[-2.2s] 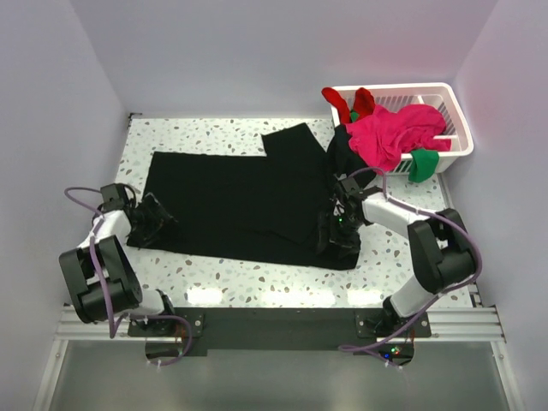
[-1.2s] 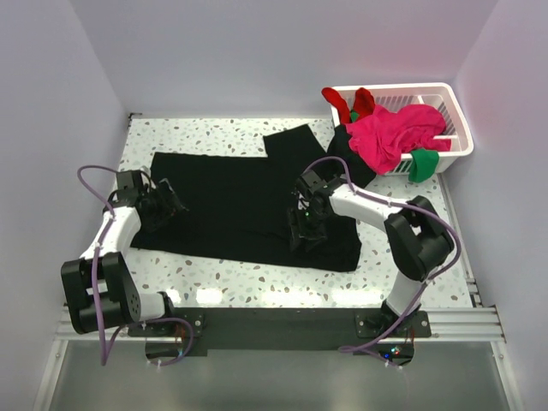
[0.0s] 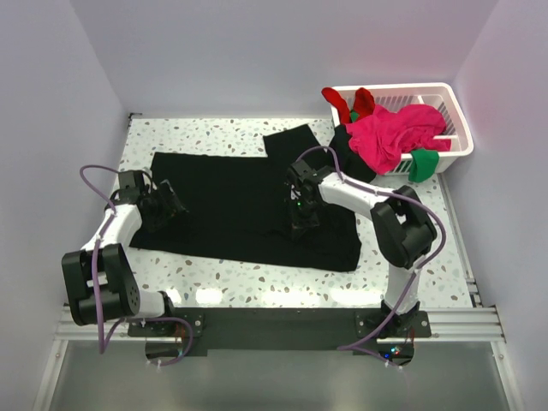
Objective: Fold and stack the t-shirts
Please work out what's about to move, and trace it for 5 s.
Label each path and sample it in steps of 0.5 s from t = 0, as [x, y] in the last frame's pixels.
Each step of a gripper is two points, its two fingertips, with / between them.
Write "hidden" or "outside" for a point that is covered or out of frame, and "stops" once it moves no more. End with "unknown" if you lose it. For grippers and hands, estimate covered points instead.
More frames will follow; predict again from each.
black t-shirt: [256, 206] [256, 206] [256, 206] [256, 206] [256, 207] [253, 219] [252, 234] stops
robot's left gripper: [167, 223]/[186, 210] [166, 224]/[186, 211] [165, 225]/[185, 212] [163, 207]/[183, 195] [173, 213]/[191, 201] [163, 234]/[178, 215] [159, 251]/[172, 228] [142, 218]/[160, 199] [150, 213]/[170, 199] stops
robot's right gripper: [295, 238]/[295, 238] [281, 213]/[281, 213] [270, 208]/[279, 206] [272, 204]/[293, 202] [294, 231]/[315, 229] [294, 247]/[314, 246] [298, 258]/[318, 255] [275, 182]/[296, 180] [283, 147]/[301, 149] [282, 140]/[298, 142] [283, 143]/[298, 145]

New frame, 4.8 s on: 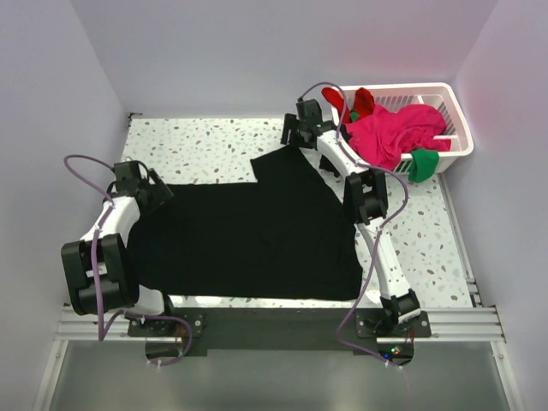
black t-shirt: [252, 234] [252, 234] [252, 234] [256, 229] [257, 228] [257, 228] [257, 228] [257, 228] [257, 220] [258, 206] [257, 207]
robot's left gripper: [148, 211]/[169, 197] [147, 212]/[168, 198] [142, 207]/[163, 193] [138, 195]/[156, 183] [146, 181]/[158, 173] [149, 170]/[159, 164] [147, 176]/[156, 171] [152, 175]/[152, 175] [156, 167]/[156, 167] [158, 146]/[158, 146] [155, 162]/[155, 162]
robot's right gripper: [282, 142]/[298, 144] [287, 147]/[297, 148] [297, 149]/[297, 149] [318, 143]/[318, 143] [317, 152]/[317, 152] [317, 151]/[317, 151] [318, 152]/[318, 152] [318, 152]/[318, 152] [313, 122]/[313, 122] [314, 110]/[314, 110] [317, 128]/[317, 128]

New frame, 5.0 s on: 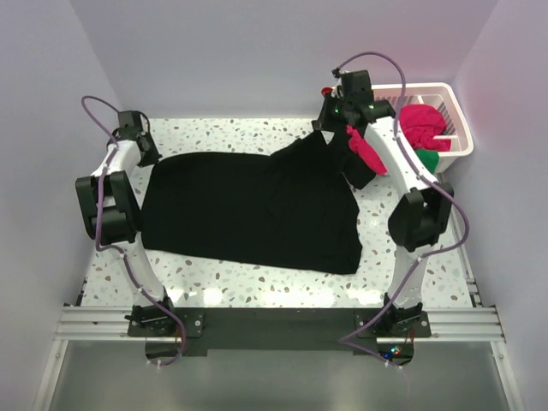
black t-shirt: [257, 206] [251, 217] [251, 224] [251, 228] stops
robot's left gripper: [156, 161]/[156, 161] [148, 173]/[148, 173] [145, 183]/[145, 183] [136, 199]/[148, 195] [141, 188]/[159, 180] [173, 201]/[190, 192] stops
robot's right gripper: [316, 127]/[316, 127] [322, 172]/[322, 172] [324, 198]/[324, 198] [324, 239]/[325, 239] [316, 233]/[331, 233] [292, 215]/[305, 215] [295, 215]/[306, 214] [302, 219]/[303, 219] [298, 217]/[298, 217] [286, 232]/[286, 232] [274, 249]/[277, 248]

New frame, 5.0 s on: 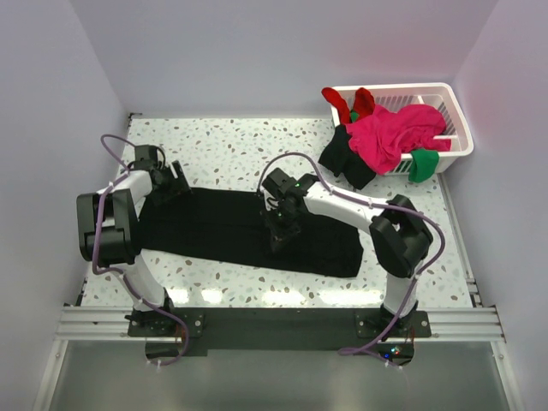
black t-shirt: [251, 229] [251, 229] [251, 229] [240, 225] [224, 212] [223, 212] [223, 211] [223, 209] [222, 200] [228, 199] [244, 205]
robot's left gripper: [173, 201]/[191, 192] [171, 201]/[190, 192] [185, 197]/[203, 189] [168, 209]/[184, 197] [160, 215]/[178, 202] [171, 206]/[190, 196] [179, 208]/[198, 199] [181, 216]/[199, 207] [190, 209]/[207, 200] [202, 205]/[219, 196] [226, 218]/[243, 208]
robot's right gripper: [274, 249]/[277, 248] [269, 239]/[279, 236] [314, 222]/[331, 220] [304, 215]/[319, 213] [276, 178]/[291, 177] [266, 163]/[282, 163] [271, 195]/[288, 195] [274, 198]/[292, 198] [273, 181]/[291, 183] [277, 158]/[294, 165] [285, 150]/[302, 158]

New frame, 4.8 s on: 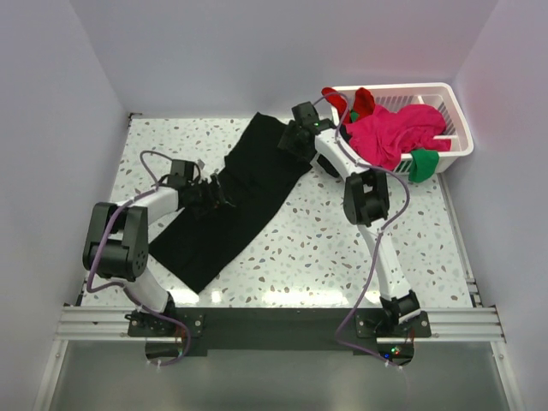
black t-shirt: [235, 202] [262, 212] [270, 215] [270, 215] [270, 215] [270, 215] [270, 215] [272, 215] [278, 217] stops
robot's left gripper: [218, 215]/[235, 205] [251, 233]/[269, 224] [272, 243]/[292, 235] [242, 223]/[266, 215] [208, 245]/[234, 235] [208, 251]/[235, 243] [207, 255]/[233, 247] [207, 257]/[233, 249] [215, 275]/[237, 271] [232, 293]/[248, 292] [233, 298]/[244, 298]
robot's right gripper: [282, 152]/[298, 160] [292, 149]/[310, 156] [293, 150]/[312, 154] [282, 143]/[302, 145] [277, 261]/[297, 258] [278, 307]/[295, 304] [276, 313]/[289, 311] [286, 310]/[286, 310] [313, 309]/[313, 309] [316, 309]/[317, 309] [318, 310]/[319, 310]

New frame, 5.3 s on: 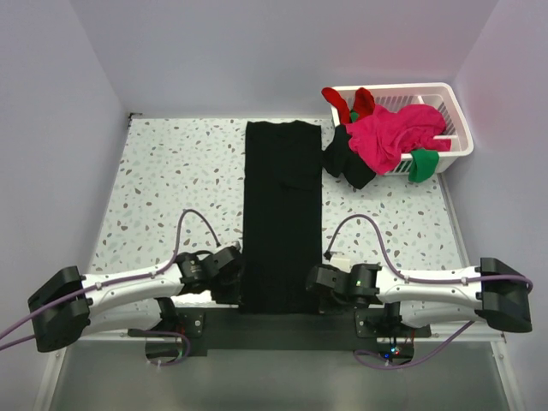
black t-shirt: [283, 218] [282, 219] [281, 223] [281, 223] [281, 216] [281, 203] [281, 195] [282, 188] stops
robot's left gripper: [237, 302]/[243, 302] [242, 304]/[242, 304] [234, 309]/[234, 309] [238, 299]/[238, 299] [242, 271]/[242, 271] [242, 241]/[242, 241] [246, 206]/[246, 206] [247, 191]/[247, 191] [238, 179]/[255, 174] [226, 184]/[247, 180] [220, 234]/[240, 228]
robot's right gripper: [321, 311]/[321, 311] [321, 313]/[321, 313] [320, 319]/[320, 319] [320, 318]/[320, 318] [316, 290]/[316, 290] [309, 253]/[309, 253] [313, 210]/[313, 210] [311, 194]/[312, 194] [300, 180]/[318, 181] [305, 179]/[327, 181] [316, 236]/[332, 239]

